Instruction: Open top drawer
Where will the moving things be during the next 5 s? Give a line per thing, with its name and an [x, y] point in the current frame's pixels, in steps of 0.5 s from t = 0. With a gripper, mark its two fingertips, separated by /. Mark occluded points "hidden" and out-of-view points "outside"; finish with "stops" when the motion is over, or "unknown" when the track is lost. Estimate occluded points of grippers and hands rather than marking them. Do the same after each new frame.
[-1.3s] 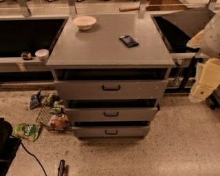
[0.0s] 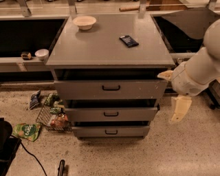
gray drawer with black handle: [111, 83] [111, 83] [111, 83] [111, 83] [111, 83] [111, 83] [111, 83] [111, 84] [111, 88] stops
robot gripper with yellow fingers: [157, 76]/[172, 123] [152, 81]/[167, 125] [146, 87]/[162, 128] [140, 85]/[156, 122] [137, 81]/[152, 116] [136, 77]/[149, 110] [135, 76]/[148, 107] [136, 79]/[144, 105] [137, 88]/[142, 102] [139, 91]/[142, 101] [139, 91]/[142, 99]

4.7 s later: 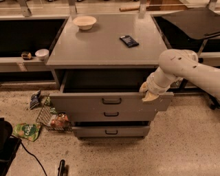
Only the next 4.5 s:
gray drawer with black handle: [111, 90] [111, 89] [111, 90] [111, 89] [111, 89] [111, 91] [111, 94] [111, 98] [111, 105] [111, 106]
robot gripper with yellow fingers: [139, 92]/[142, 100] [139, 91]/[142, 99] [139, 91]/[142, 100] [139, 86]/[150, 110] [137, 84]/[152, 115] [136, 86]/[151, 117] [137, 95]/[148, 117] [138, 103]/[145, 117] [146, 114]/[148, 116] [145, 112]/[151, 122]

